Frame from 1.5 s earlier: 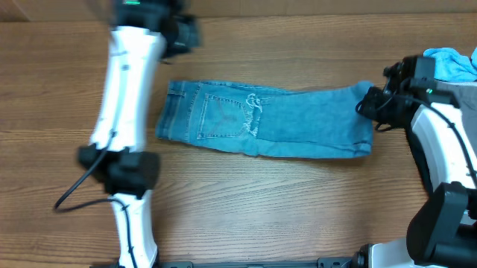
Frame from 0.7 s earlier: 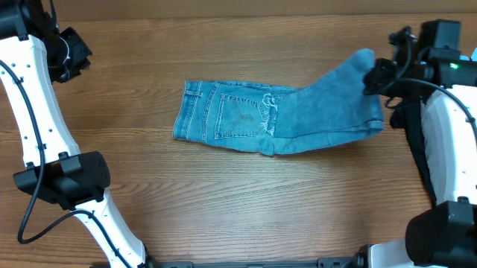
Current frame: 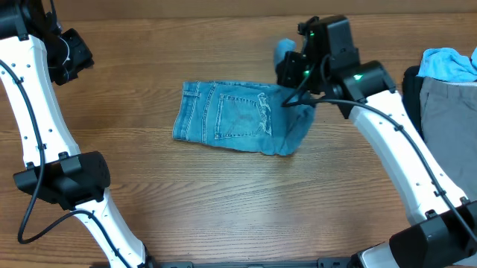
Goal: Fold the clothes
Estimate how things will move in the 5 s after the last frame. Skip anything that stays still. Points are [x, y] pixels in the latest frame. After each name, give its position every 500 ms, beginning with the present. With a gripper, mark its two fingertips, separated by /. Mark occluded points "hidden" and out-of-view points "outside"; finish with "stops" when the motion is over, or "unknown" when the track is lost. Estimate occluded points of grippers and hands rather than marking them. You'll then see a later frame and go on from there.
blue denim jeans: [246, 115] [236, 113] [226, 110] [220, 108] [220, 108] [221, 109] [224, 110] stops
robot's left gripper: [77, 76]/[91, 66] [76, 77]/[92, 66] [79, 76]/[93, 67] [95, 83]/[95, 83] [139, 107]/[139, 107] [161, 123]/[161, 123] [182, 129]/[182, 129] [174, 132]/[174, 132] [162, 115]/[162, 115] [152, 112]/[152, 112] [155, 105]/[155, 105]
robot's right gripper: [278, 70]/[278, 70] [244, 75]/[244, 75] [223, 75]/[223, 75] [213, 84]/[213, 84] [210, 86]/[210, 86] [210, 87]/[210, 87] [209, 89]/[209, 89] [210, 89]/[210, 89] [207, 90]/[207, 90] [192, 98]/[203, 98] [206, 97]/[238, 92]

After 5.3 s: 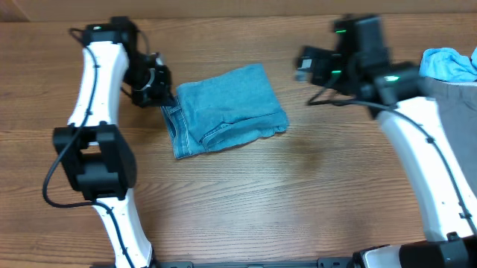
robot's left gripper: [176, 103]/[176, 103] [174, 103]/[194, 95] [179, 105]/[191, 99] [186, 103]/[186, 103] [180, 92]/[180, 92] [172, 103]/[175, 102] [183, 81]/[183, 81] [221, 109]/[221, 109] [214, 143]/[214, 143] [214, 141]/[214, 141] [201, 102]/[201, 102]
robot's right gripper: [301, 69]/[339, 76] [336, 83]/[373, 96] stops

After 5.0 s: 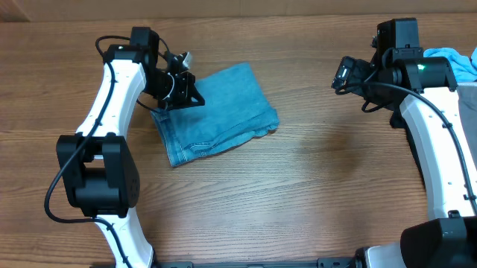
robot's left gripper: [201, 102]/[201, 102] [168, 117]/[168, 117] [167, 108]/[167, 108] [190, 113]/[190, 113] [206, 144]/[206, 144] [217, 114]/[217, 114] [260, 112]/[260, 112] [265, 130]/[265, 130] [279, 94]/[279, 94] [284, 122]/[284, 122] [283, 76]/[284, 76]

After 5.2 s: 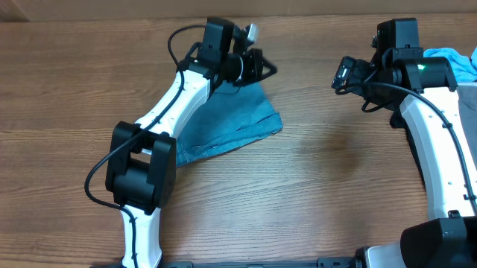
robot's left gripper: [274, 69]/[274, 69] [267, 104]/[267, 104] [247, 62]/[247, 62] [243, 89]/[243, 89] [188, 49]/[188, 48] [187, 112]/[187, 112] [167, 97]/[170, 95] [152, 116]/[170, 108] [142, 110]/[170, 103] [154, 79]/[181, 82] [168, 112]/[189, 117]
robot's right gripper: [336, 84]/[373, 96] [336, 83]/[373, 96] [336, 83]/[373, 96] [336, 83]/[373, 96] [336, 83]/[373, 95] [336, 84]/[373, 96] [336, 83]/[373, 95] [336, 83]/[373, 95] [336, 68]/[372, 80] [334, 74]/[370, 86] [333, 74]/[370, 86]

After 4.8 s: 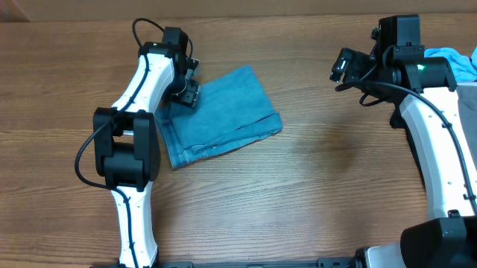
blue denim jeans: [217, 116] [226, 136] [237, 137] [237, 137] [237, 137] [235, 135] [232, 132] [195, 119] [150, 105] [104, 90] [84, 91]
robot's left gripper: [169, 98]/[191, 104] [188, 137]/[209, 135] [185, 115]/[216, 114] [193, 112]/[223, 116] [196, 118]/[225, 123] [215, 125]/[217, 125] [212, 118]/[213, 118] [203, 91]/[205, 91] [153, 80]/[155, 80] [83, 79]/[84, 79] [56, 91]/[58, 91]

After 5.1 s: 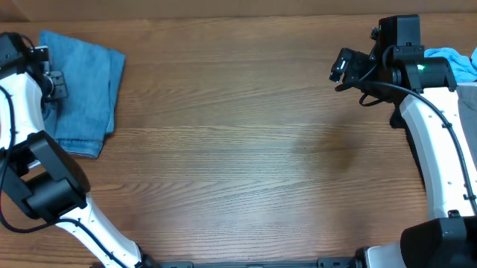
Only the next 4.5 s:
blue denim jeans: [81, 92] [62, 101] [58, 103] [61, 105] [64, 109] stops
robot's left gripper: [50, 94]/[52, 93] [0, 102]/[39, 89] [60, 98]/[62, 97] [84, 123]/[86, 122] [85, 132]/[86, 132] [55, 102]/[55, 101] [21, 115]/[21, 115] [37, 134]/[37, 134] [46, 141]/[46, 141] [50, 140]/[50, 140]

